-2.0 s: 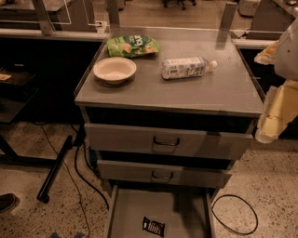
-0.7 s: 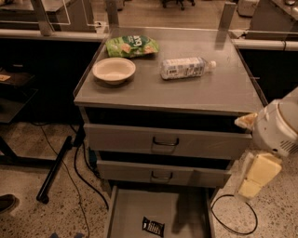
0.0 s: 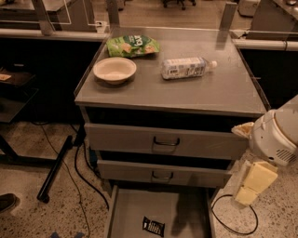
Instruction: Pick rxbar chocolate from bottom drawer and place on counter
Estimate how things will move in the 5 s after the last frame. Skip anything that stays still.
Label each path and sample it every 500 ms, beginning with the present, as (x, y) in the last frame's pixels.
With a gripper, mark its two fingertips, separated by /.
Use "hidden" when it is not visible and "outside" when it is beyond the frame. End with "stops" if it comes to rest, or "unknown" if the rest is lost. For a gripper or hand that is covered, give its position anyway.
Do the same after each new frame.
robot gripper: (237, 205)/(232, 130) (222, 224)/(222, 153) (217, 229)/(217, 161) (216, 230)/(217, 165) (210, 229)/(217, 172) (207, 234)/(212, 179) (199, 236)/(203, 186) (197, 236)/(202, 189) (190, 236)/(197, 193) (187, 236)/(194, 197) (184, 236)/(190, 201)

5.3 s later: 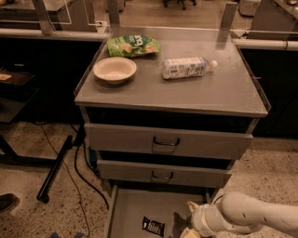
robot gripper: (182, 236)/(188, 203) (178, 236)/(187, 202) (174, 236)/(186, 202) (170, 236)/(185, 203) (168, 236)/(184, 203) (163, 236)/(176, 207) (159, 236)/(172, 207) (155, 236)/(170, 205) (152, 236)/(169, 203) (148, 236)/(166, 203) (147, 236)/(164, 203)

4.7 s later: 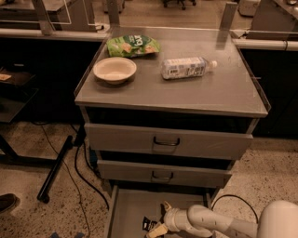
robot gripper: (147, 236)/(165, 203) (146, 236)/(164, 204) (147, 236)/(164, 205) (149, 236)/(165, 208) (150, 236)/(166, 209) (151, 232)/(165, 209) (152, 227)/(164, 209) (153, 224)/(162, 211) (153, 224)/(158, 215) (153, 224)/(156, 218) (153, 224)/(155, 219)

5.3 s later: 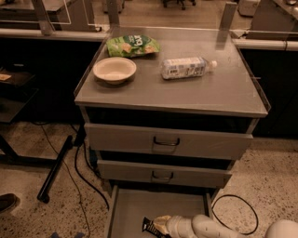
black RXBAR chocolate bar: (153, 228) (158, 223) (164, 218) (168, 216) (179, 210) (191, 204) (196, 201) (198, 198) (203, 192) (208, 183) (214, 174)
robot gripper: (154, 223)/(155, 220) (159, 219)/(160, 215) (165, 213)/(167, 210) (169, 211)/(171, 208) (181, 205)/(183, 202) (193, 200)/(195, 197) (198, 196)/(200, 193) (200, 193)/(202, 190) (206, 188)/(208, 185) (212, 178)/(215, 175) (219, 169)/(221, 165)

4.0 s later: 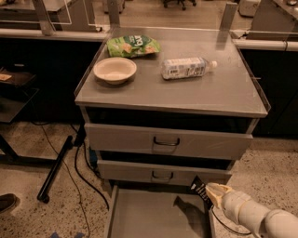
black RXBAR chocolate bar: (203, 192) (208, 183) (214, 174) (219, 165) (221, 157) (224, 144) (230, 119) (230, 113) (229, 98) (228, 85) (223, 79)
robot gripper: (206, 188)/(208, 185) (212, 178)/(215, 175) (219, 169)/(221, 165) (224, 160)/(227, 156) (227, 152)/(230, 148) (231, 138)/(234, 135) (237, 115)/(241, 110) (238, 109)/(241, 104) (237, 93)/(240, 88) (235, 79)/(238, 75) (230, 73)/(233, 68)

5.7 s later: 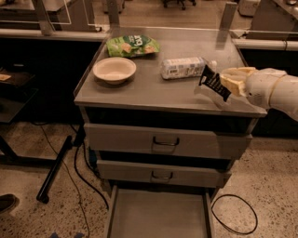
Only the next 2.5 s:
black RXBAR chocolate bar: (215, 83) (213, 87) (210, 92) (210, 92) (211, 93) (211, 94)
robot gripper: (220, 76)/(223, 72) (217, 79)/(219, 75) (213, 83)/(216, 79) (213, 83)/(216, 79) (208, 89)/(220, 75) (203, 94)/(225, 72)

